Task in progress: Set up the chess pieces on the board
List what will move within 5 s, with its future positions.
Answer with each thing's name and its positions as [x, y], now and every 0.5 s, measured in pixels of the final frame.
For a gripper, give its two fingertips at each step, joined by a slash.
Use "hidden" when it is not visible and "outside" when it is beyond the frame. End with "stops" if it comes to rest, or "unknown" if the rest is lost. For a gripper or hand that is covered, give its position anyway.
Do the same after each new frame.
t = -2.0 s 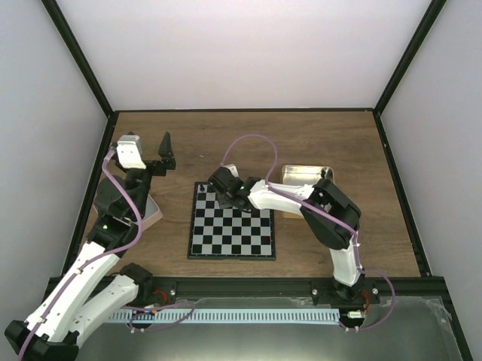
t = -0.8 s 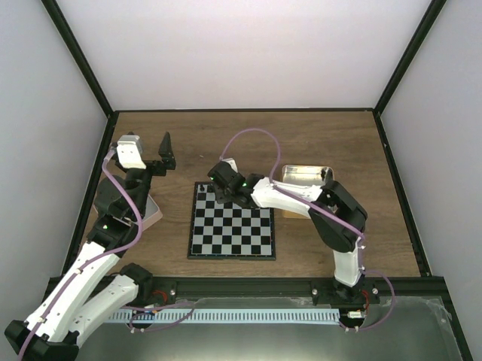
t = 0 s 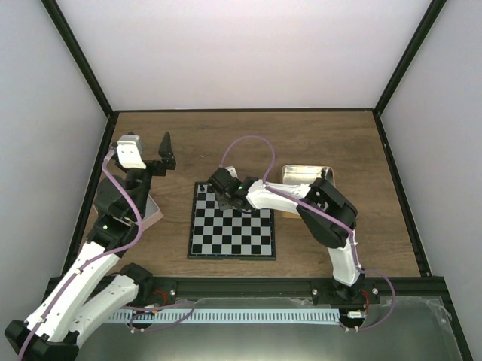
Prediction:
right gripper: [223, 208]/[230, 207] [223, 206]/[231, 206] [236, 197]/[244, 198] [290, 180]/[298, 185] [309, 184]/[315, 187] [310, 179]/[316, 183] [310, 178]/[316, 181] [306, 178]/[311, 182] [267, 208]/[273, 210] [247, 230]/[253, 230] [245, 237]/[251, 236]

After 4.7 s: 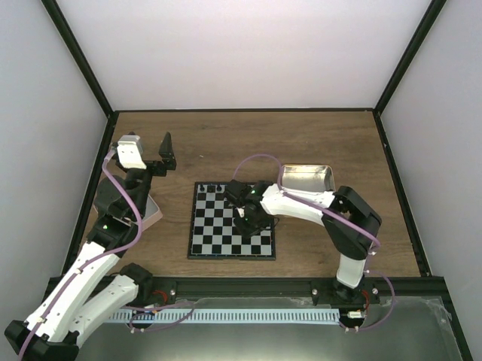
left gripper: [133, 133]/[168, 133] [133, 133]/[168, 133] [133, 133]/[168, 133] [133, 133]/[168, 133] [133, 133]/[168, 133] [134, 133]/[169, 133] [142, 138]/[176, 139] [159, 161]/[187, 161] [166, 172]/[190, 171] stops
right gripper: [244, 236]/[250, 235] [245, 237]/[251, 236] [246, 238]/[252, 237] [247, 239]/[252, 237] [246, 239]/[252, 236] [244, 236]/[250, 235] [236, 227]/[242, 227] [237, 224]/[243, 224] [252, 239]/[259, 237] [257, 247]/[265, 244] [257, 249]/[267, 246]

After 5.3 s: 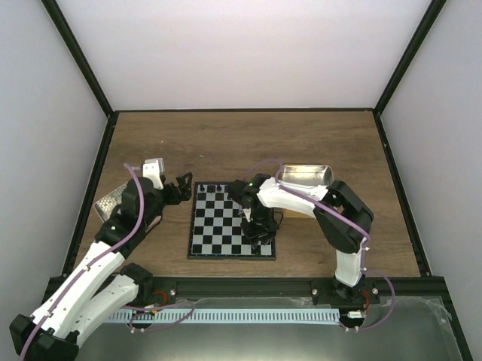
left gripper: [167, 174]/[191, 173] [167, 174]/[191, 173] [168, 175]/[191, 174] [168, 175]/[191, 174] [173, 176]/[193, 175] [187, 176]/[197, 176] [196, 175]/[201, 176] [199, 175]/[203, 177] [200, 178]/[204, 181] [200, 185]/[204, 187] [199, 192]/[205, 193]
right gripper: [255, 249]/[267, 244] [256, 253]/[267, 247] [256, 253]/[267, 247] [256, 252]/[267, 246] [247, 235]/[257, 232] [222, 194]/[228, 196] [208, 172]/[212, 177] [204, 169]/[207, 175] [212, 170]/[215, 177] [229, 174]/[232, 182] [245, 177]/[248, 187]

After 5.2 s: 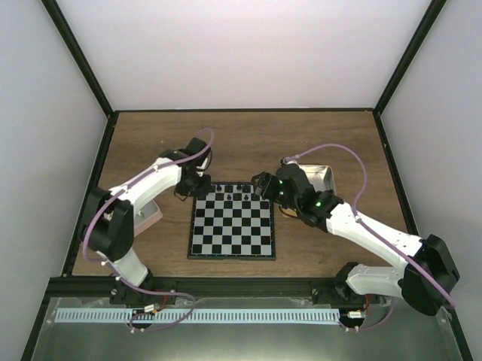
left gripper: [199, 195]/[205, 196] [199, 196]/[205, 197] [199, 197]/[206, 196] [199, 196]/[206, 196] [199, 196]/[206, 196] [202, 185]/[208, 187] [206, 173]/[209, 178] [210, 166]/[212, 173] stops
right gripper: [253, 179]/[256, 190] [256, 181]/[258, 191] [256, 182]/[259, 192] [256, 182]/[258, 192] [256, 183]/[258, 193] [273, 185]/[277, 193] [291, 187]/[297, 194] [309, 194]/[316, 197] [321, 203]/[328, 203] [322, 204]/[328, 202] [306, 186]/[311, 188]

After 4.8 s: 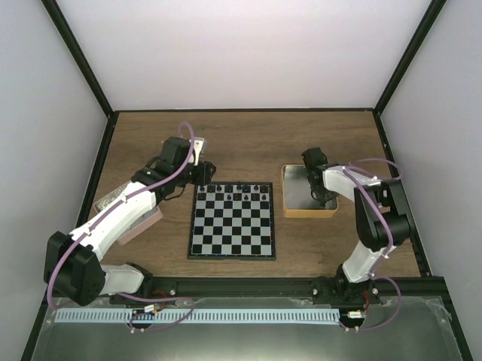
left gripper: [212, 167]/[213, 174] [211, 167]/[213, 174] [209, 165]/[211, 173] [208, 165]/[210, 172] [208, 165]/[210, 172] [205, 163]/[208, 170] [192, 159]/[198, 161] [181, 155]/[188, 154] [178, 154]/[185, 152] stops
right gripper: [321, 204]/[326, 202] [286, 185]/[290, 190] [252, 218]/[258, 219] [253, 233]/[259, 233] [250, 233]/[256, 232] [246, 229]/[252, 228] [228, 211]/[233, 212] [210, 198]/[216, 199] [205, 195]/[212, 196] stops

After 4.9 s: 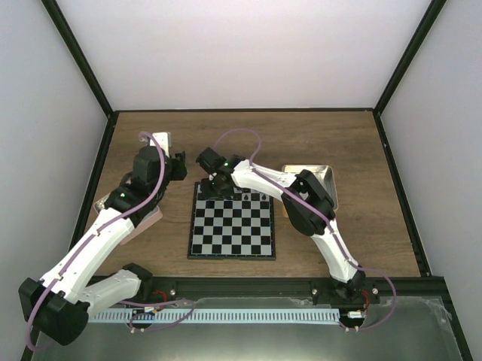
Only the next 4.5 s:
yellow metal tin: [310, 190] [310, 190] [310, 190] [309, 189] [313, 188] [319, 187] stops
right gripper: [205, 196]/[212, 196] [215, 186]/[223, 189] [268, 172]/[275, 175] [288, 160]/[293, 165] [289, 162]/[295, 167] [288, 167]/[294, 171] [291, 178]/[298, 181] [302, 175]/[308, 178] [321, 168]/[328, 173] [321, 171]/[327, 176]

